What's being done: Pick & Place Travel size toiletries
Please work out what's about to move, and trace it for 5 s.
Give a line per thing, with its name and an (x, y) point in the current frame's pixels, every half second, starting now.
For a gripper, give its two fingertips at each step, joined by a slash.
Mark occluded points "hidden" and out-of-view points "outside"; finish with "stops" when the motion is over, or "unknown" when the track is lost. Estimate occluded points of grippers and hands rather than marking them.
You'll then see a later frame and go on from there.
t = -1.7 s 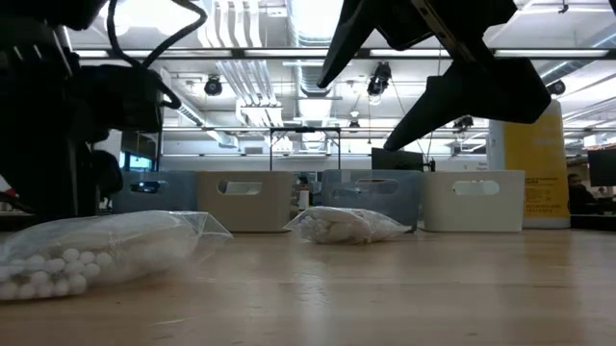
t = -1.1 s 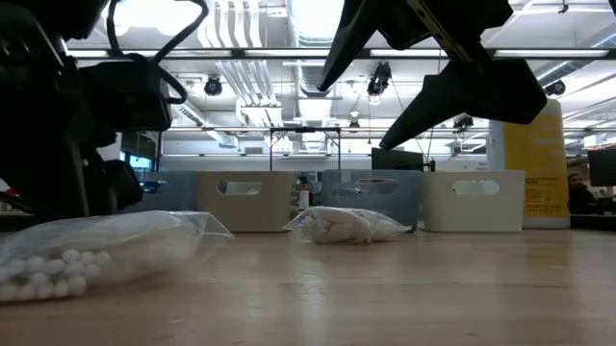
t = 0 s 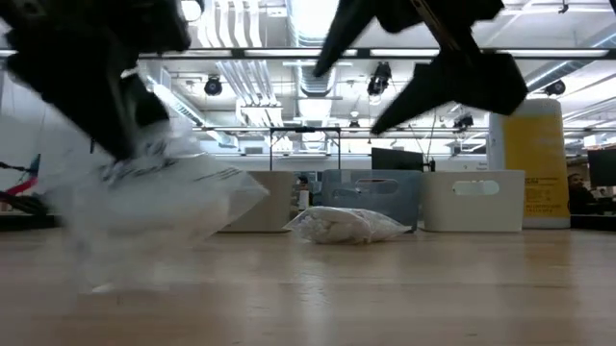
clear bag of white beads: (152, 210) (187, 187) (222, 165) (243, 161) (243, 185) (243, 199) stops
clear bag of white items: (346, 225) (346, 225) (346, 225) (346, 225) (346, 225) (346, 225) (346, 225) (346, 225) (336, 225) (320, 225) (316, 227)
robot's left gripper: (133, 152)/(132, 151) (204, 52)/(204, 52) (231, 87)/(231, 87) (236, 147)/(236, 147) (250, 171)/(249, 172) (252, 154)/(245, 161) (276, 60)/(270, 36) (337, 130)/(343, 109) (339, 216)/(346, 208) (309, 202)/(317, 184) (329, 93)/(341, 77)
robot's right gripper: (320, 78)/(373, 132) outside/(388, 25) outside/(411, 13) outside/(420, 32) (374, 2)/(413, 46) (374, 9)/(420, 58) (399, 38)/(456, 84) (427, 38)/(477, 76) (452, 30)/(495, 64) (459, 36)/(499, 66) (456, 33)/(502, 68)

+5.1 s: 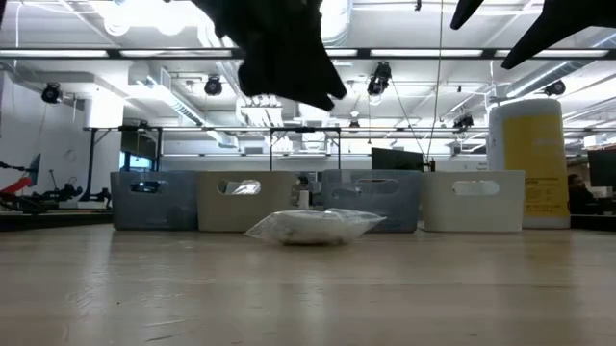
clear bag of white items: (315, 227) (315, 227) (286, 234) (273, 238) (271, 240) (269, 241) (255, 244) (250, 241) (257, 178) (258, 104) (252, 130)
robot's left gripper: (330, 103)/(342, 90) (320, 204)/(332, 202) (299, 223)/(313, 213) (303, 151)/(311, 124) (321, 165)/(311, 151) (309, 212)/(290, 199) (286, 245)/(264, 232) (255, 235)/(249, 232) (266, 134)/(266, 134) (241, 42)/(241, 42) (242, 104)/(242, 104)
robot's right gripper: (455, 30)/(504, 68) (454, 27)/(509, 70) (457, 30)/(507, 69) (472, 36)/(518, 73) (470, 25)/(524, 72) (471, 34)/(525, 75) (463, 36)/(523, 80) (469, 42)/(522, 80) (475, 46)/(522, 80) (463, 34)/(508, 70) (459, 33)/(501, 66)

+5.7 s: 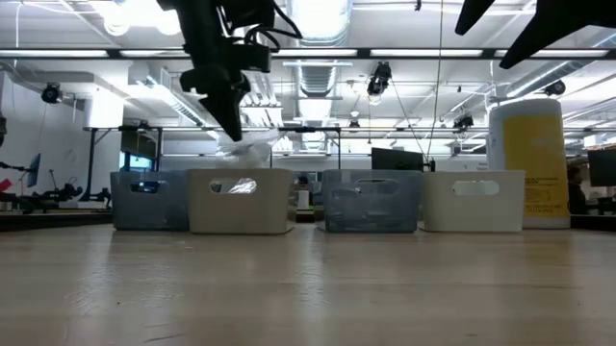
clear bag of white items: (243, 165) (239, 175) (237, 181) stops
robot's left gripper: (240, 137)/(240, 137) (241, 139)/(241, 139) (232, 158)/(230, 158) (241, 99)/(241, 91) (214, 13)/outside outside (149, 7)/outside (134, 4)/outside (154, 31)/outside (163, 45)/(152, 14) (163, 47)/(153, 16)
robot's right gripper: (459, 35)/(502, 68) (455, 34)/(505, 70) (444, 44)/(491, 75) (457, 40)/(500, 73) outside/(465, 7) outside outside outside outside outside outside/(492, 54)

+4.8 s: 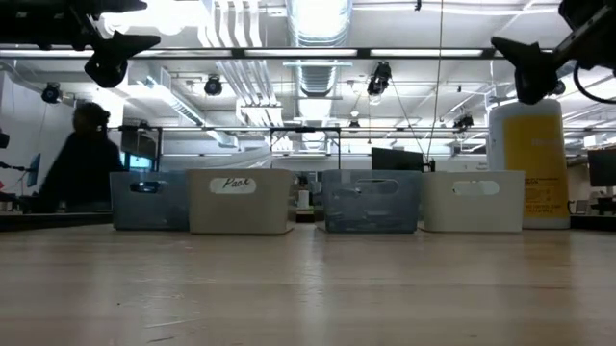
robot's left gripper: (163, 47)/(153, 16) (163, 49)/(153, 18) (147, 85)/(129, 54) (148, 88)/(127, 57) (145, 86)/(121, 54) stops
robot's right gripper: outside/(490, 39) (517, 52)/(488, 90) (514, 63)/(489, 94) (511, 68)/(491, 94) (511, 68)/(491, 95) (514, 65)/(489, 97) (495, 59)/(478, 92) (530, 41)/(482, 71) (527, 47)/(485, 78) stops

